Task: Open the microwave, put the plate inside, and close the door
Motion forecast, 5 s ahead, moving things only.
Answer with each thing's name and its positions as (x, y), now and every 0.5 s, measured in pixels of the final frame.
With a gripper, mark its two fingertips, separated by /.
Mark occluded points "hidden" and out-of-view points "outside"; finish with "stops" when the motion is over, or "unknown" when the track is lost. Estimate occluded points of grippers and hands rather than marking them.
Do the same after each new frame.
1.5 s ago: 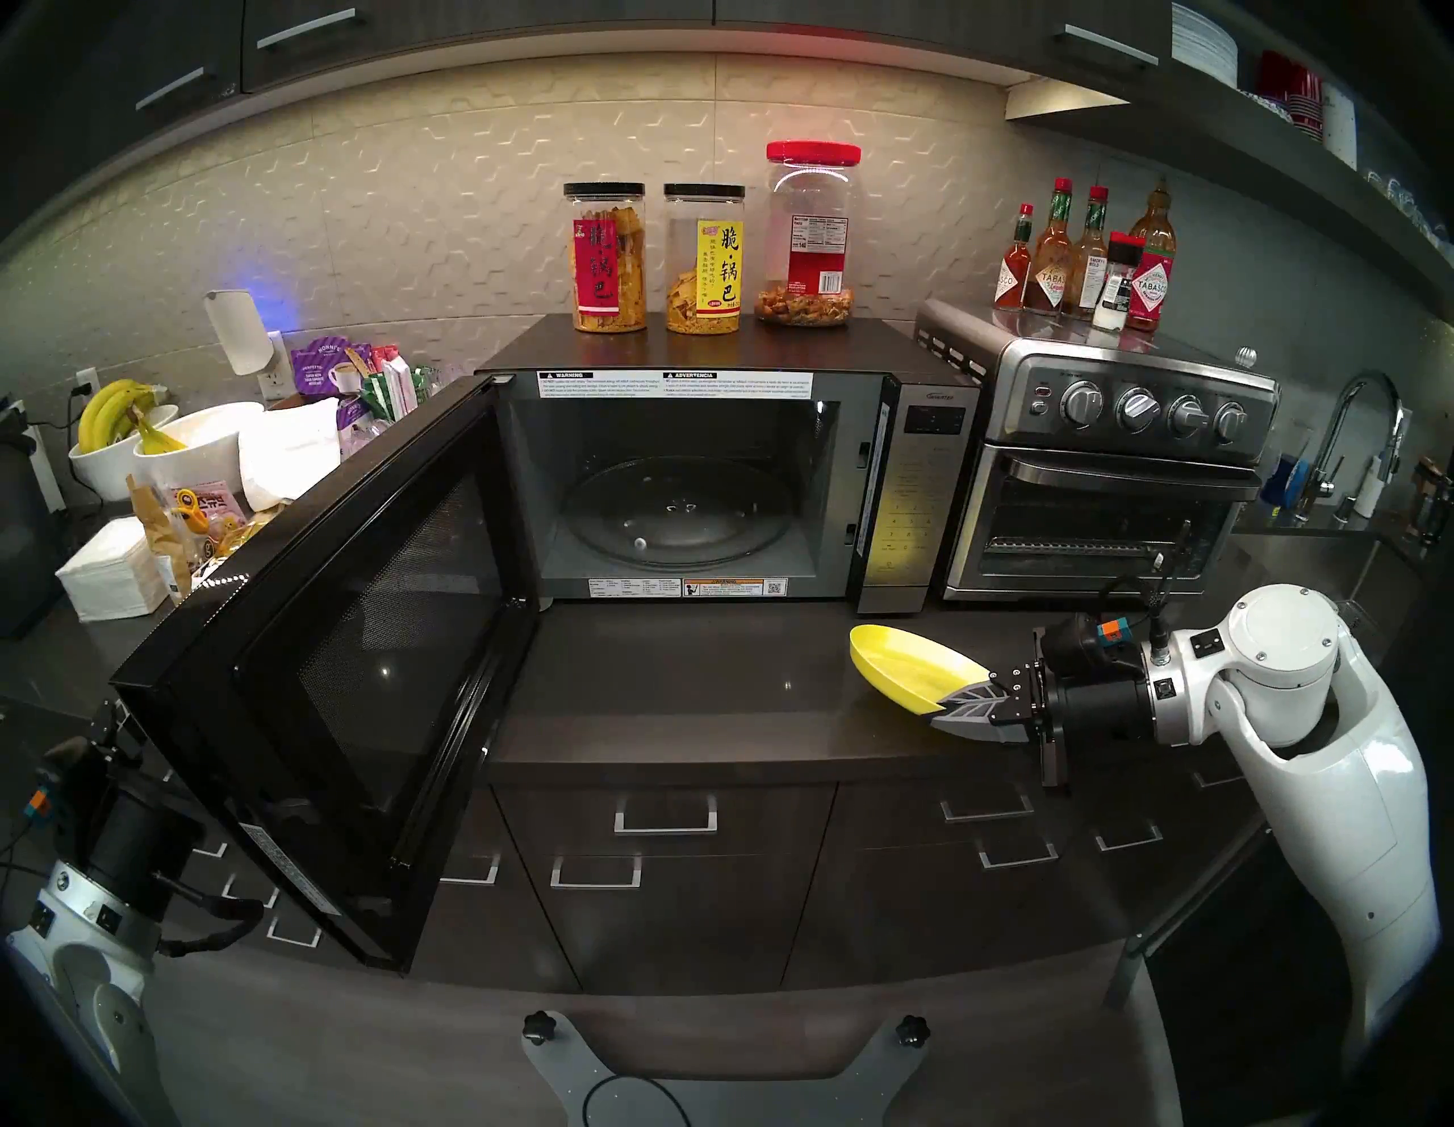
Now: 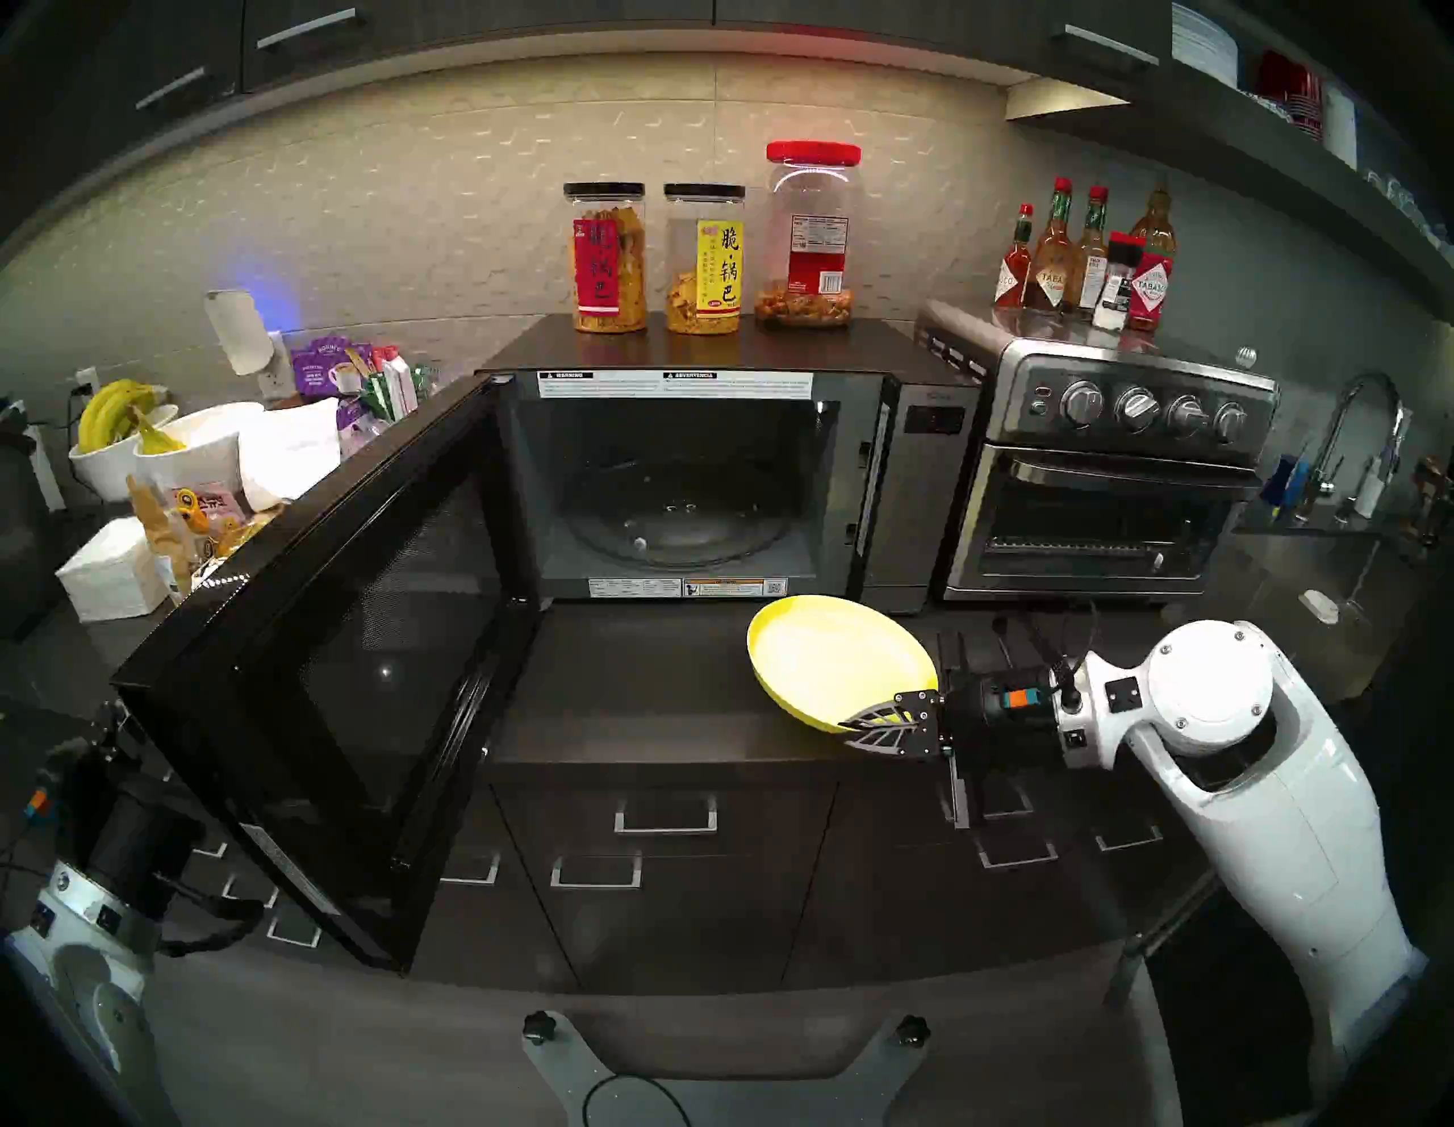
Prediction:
yellow plate: (841, 663) (816, 648) (791, 632) (759, 614) (740, 583) (713, 563) (698, 551) (692, 539) stops
robot's right gripper: (842, 734)/(843, 738) (824, 729)/(824, 732) (798, 703)/(798, 706) (768, 679)/(768, 682) (745, 647)/(745, 650) (717, 620)/(718, 623) (698, 602)/(698, 605) (692, 590)/(692, 592) (684, 580)/(685, 582) stops

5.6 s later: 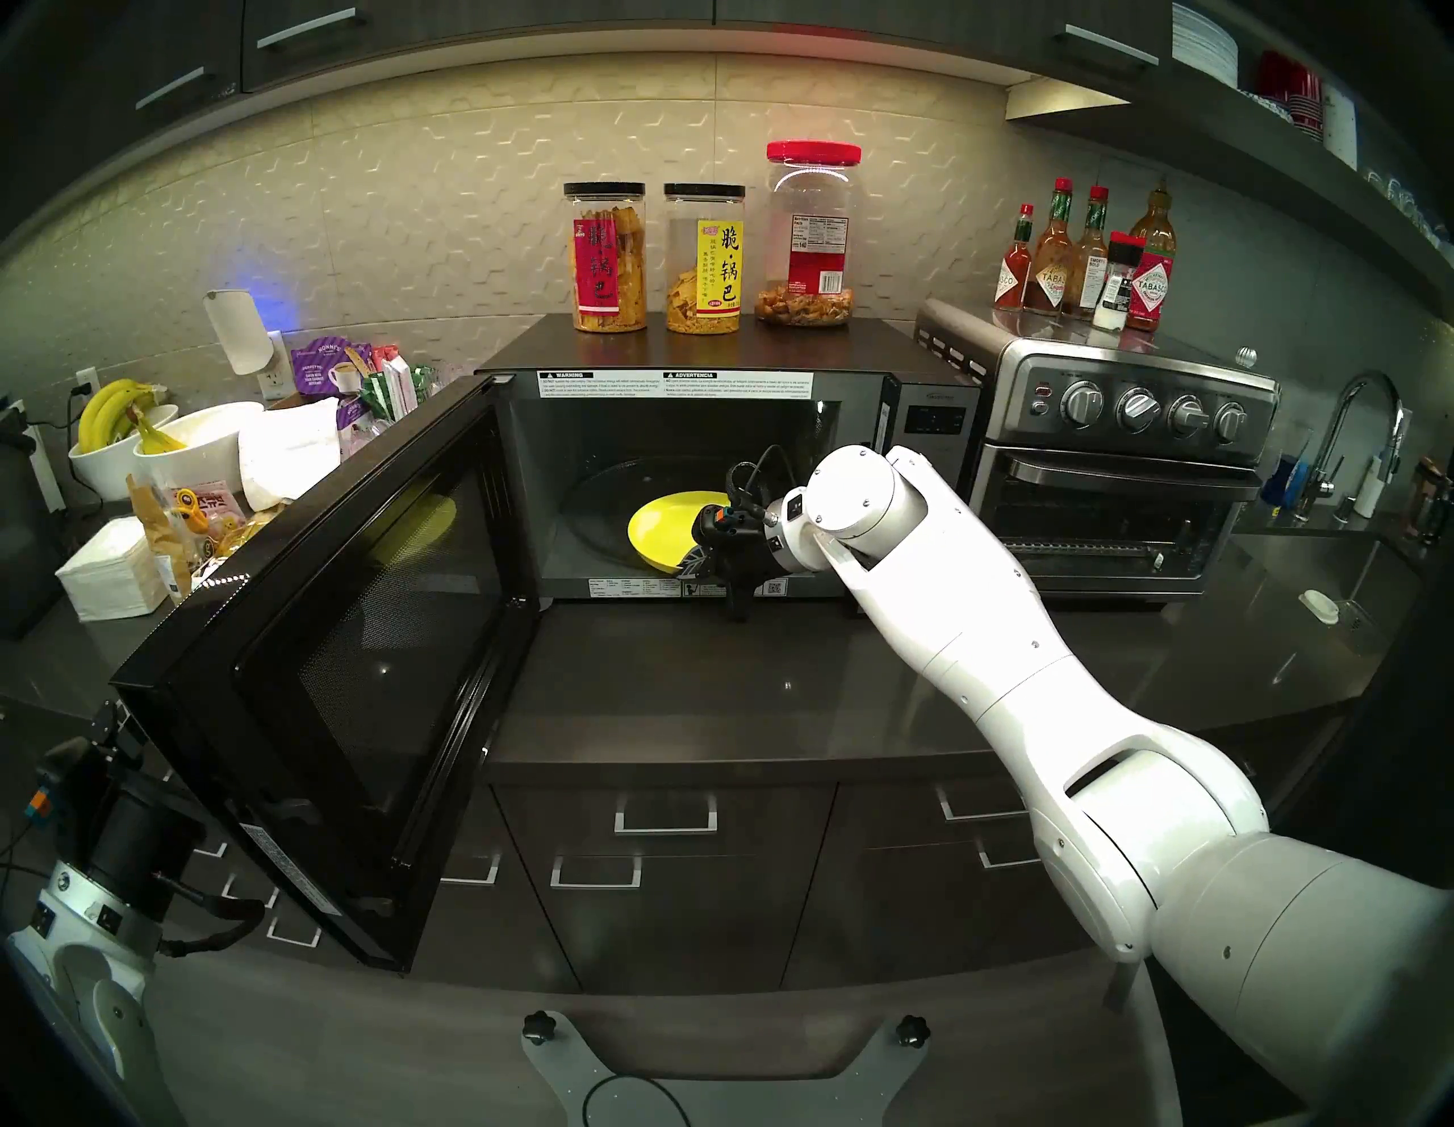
yellow plate: (691, 532) (687, 523) (683, 517) (688, 516) (693, 507) (689, 501) (690, 502) stops
robot's right gripper: (679, 574)/(679, 576) (671, 562)/(671, 565) (664, 556)/(664, 559) (669, 555)/(668, 557) (672, 541)/(672, 543) stops

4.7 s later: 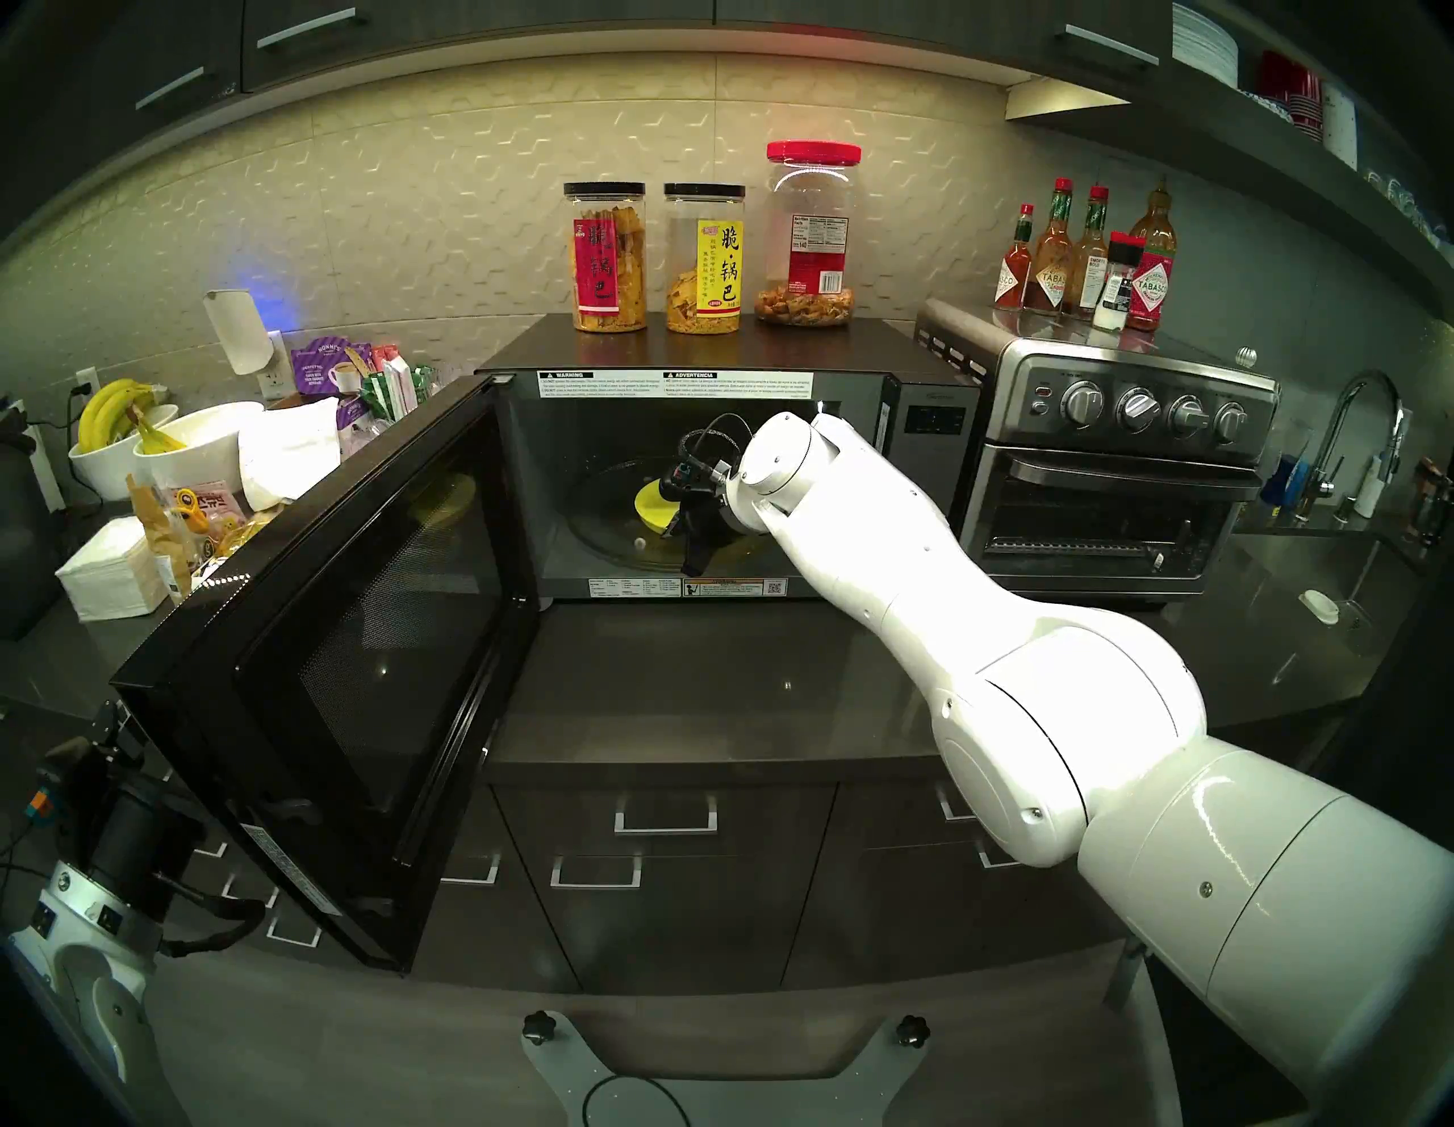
robot's right gripper: (667, 535)/(666, 537) (670, 534)/(669, 536) (667, 517)/(662, 531) (675, 502)/(669, 518) (691, 510)/(685, 526) (714, 523)/(710, 540) (747, 531)/(744, 549) (798, 531)/(794, 557) (857, 533)/(851, 560) (921, 548)/(914, 574) (981, 564)/(975, 589)

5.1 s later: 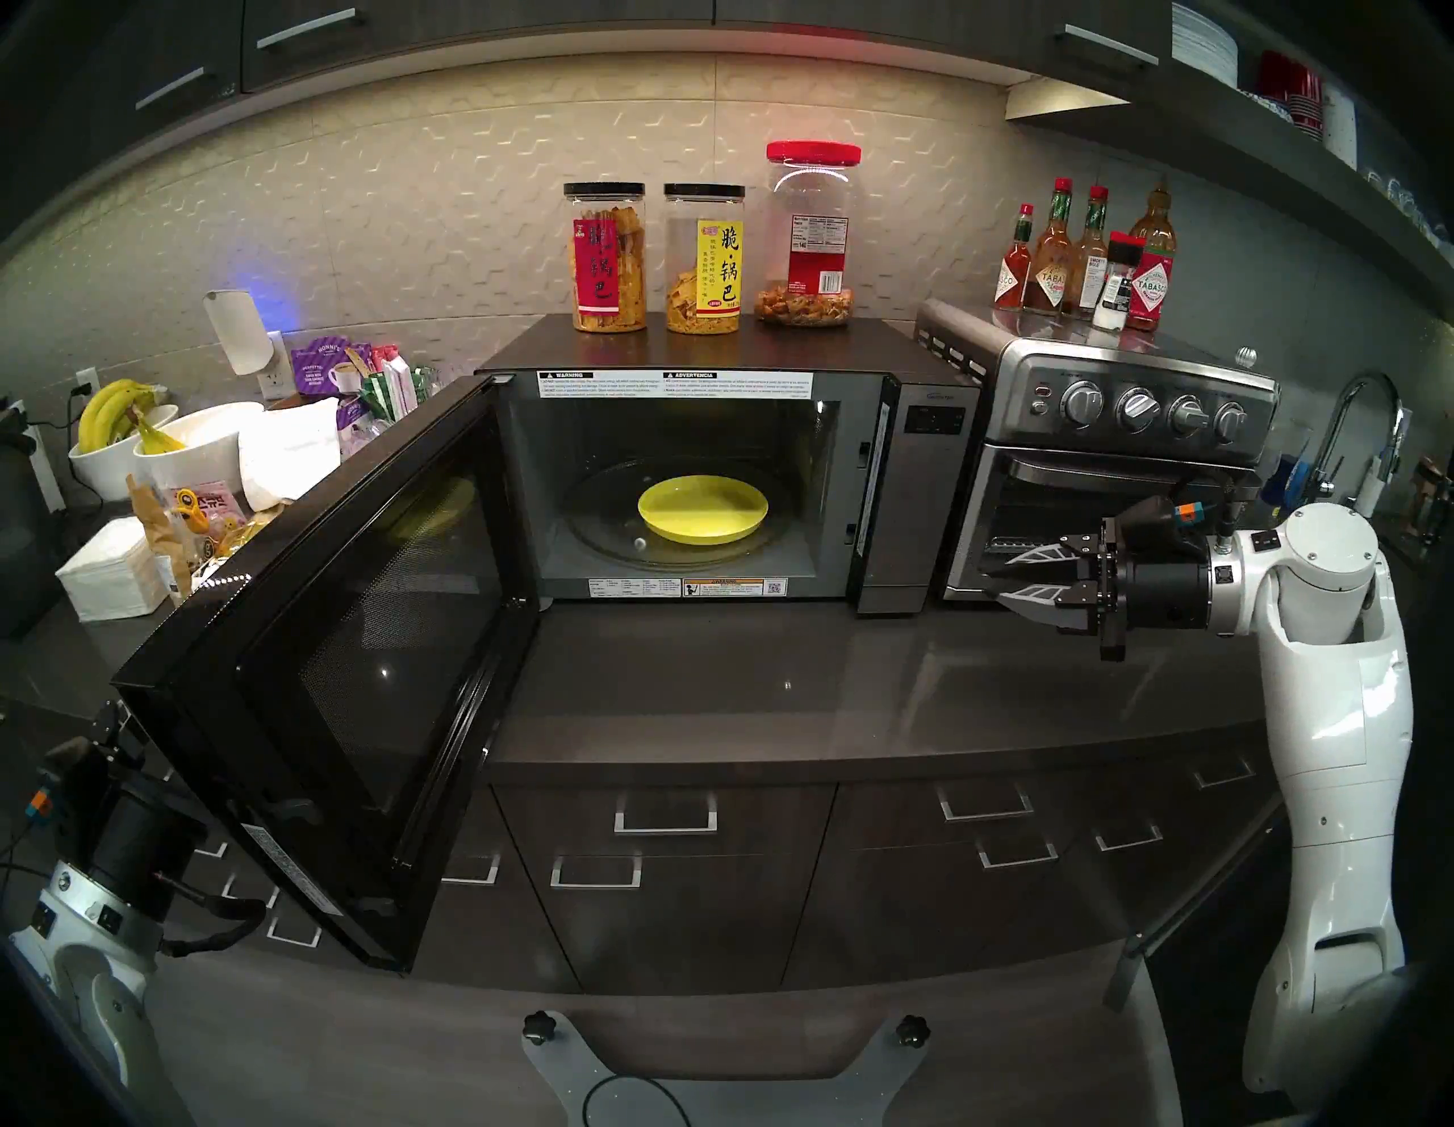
robot's right gripper: (992, 571)/(987, 597) (1026, 589)/(1022, 617) (1036, 590)/(1030, 630) stops

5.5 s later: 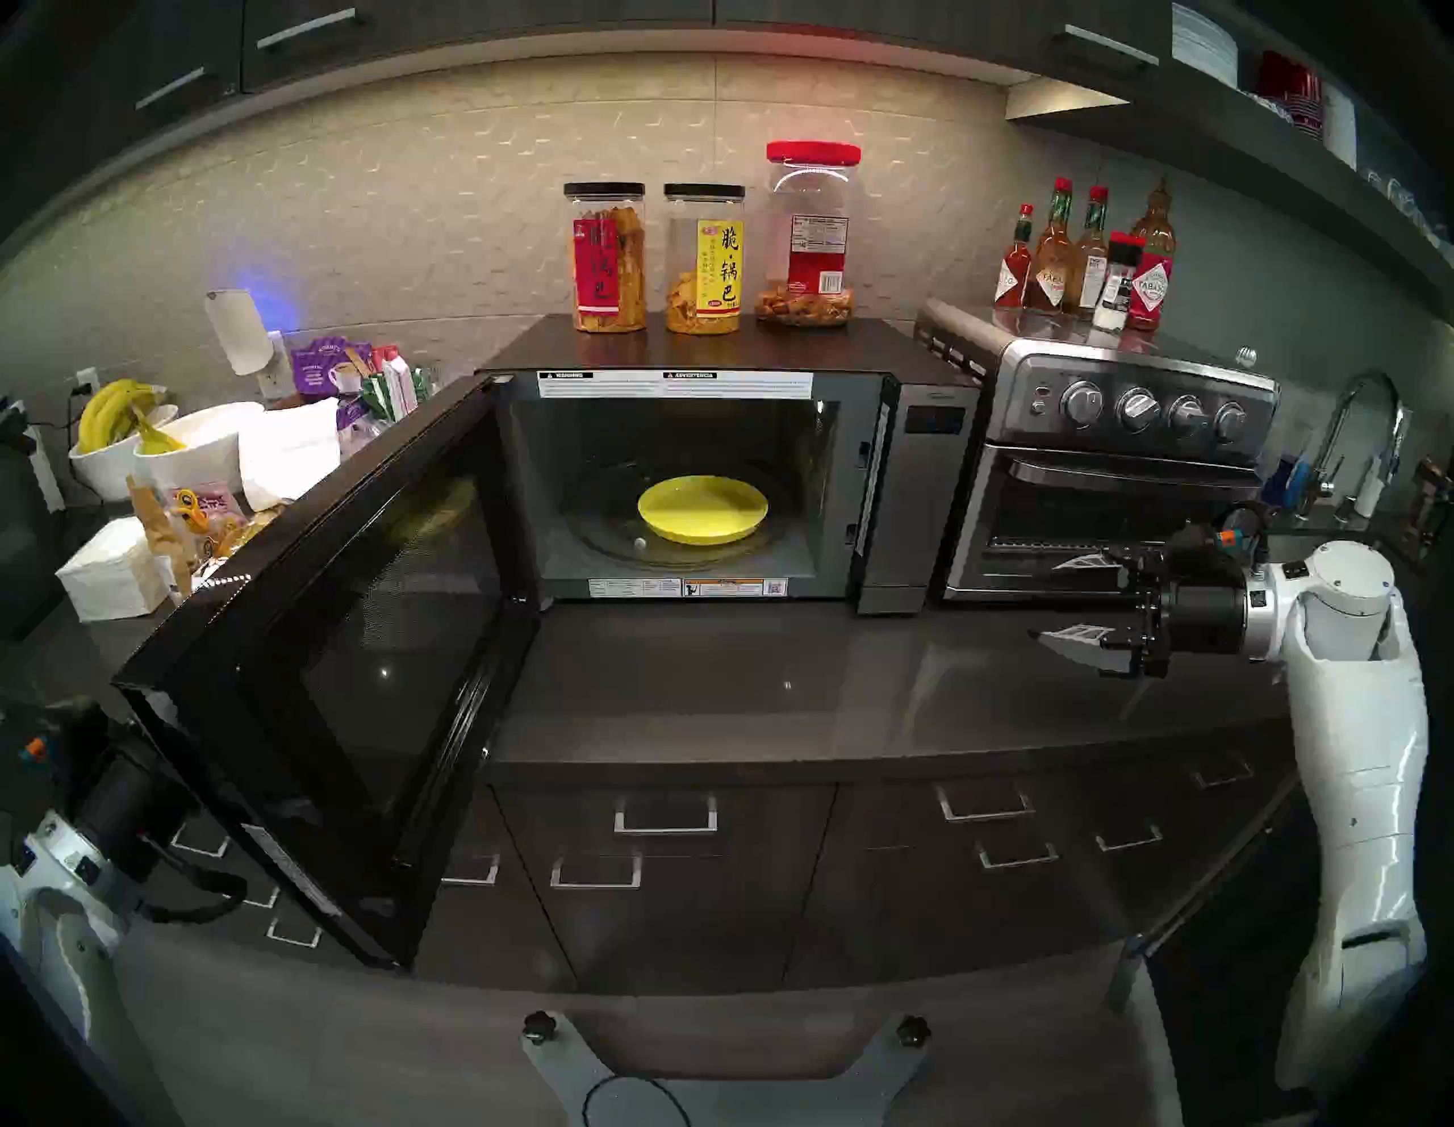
black microwave door: (359, 663) (359, 663) (359, 663) (361, 663) (370, 664) (389, 665) (414, 665) (439, 664) (473, 658) (518, 644) (563, 630)
robot's left gripper: (238, 648)/(261, 654) (252, 663)/(262, 667) (266, 681)/(268, 683) (292, 685)/(293, 687) (325, 676)/(327, 677) (345, 676)/(347, 678) (388, 679)/(390, 681) (416, 676)/(418, 677) (445, 666)/(447, 667) (473, 655)/(475, 657) (501, 643)/(503, 645)

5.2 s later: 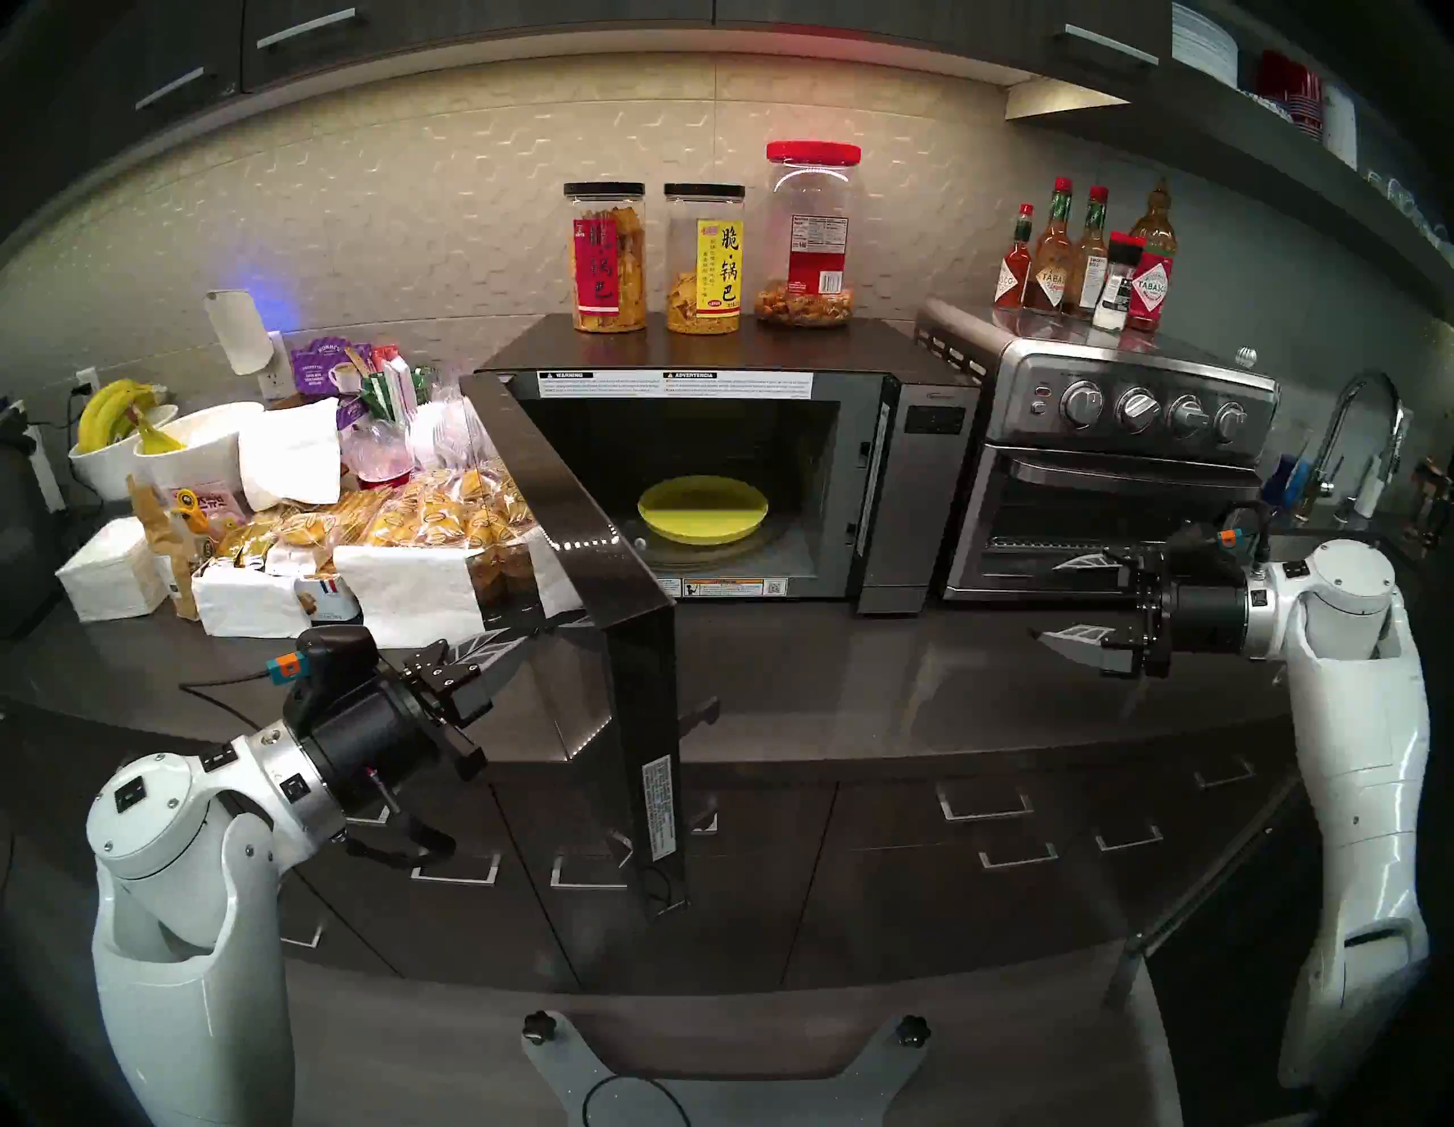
black microwave door: (582, 625) (616, 598) (651, 570) (686, 543) (688, 535) stops
robot's left gripper: (529, 634)/(531, 635) (574, 613)/(577, 614) (550, 580)/(617, 605) (534, 593)/(602, 618) (533, 602)/(601, 628) (445, 638)/(512, 664) (384, 668)/(447, 697) (385, 678)/(451, 710) stops

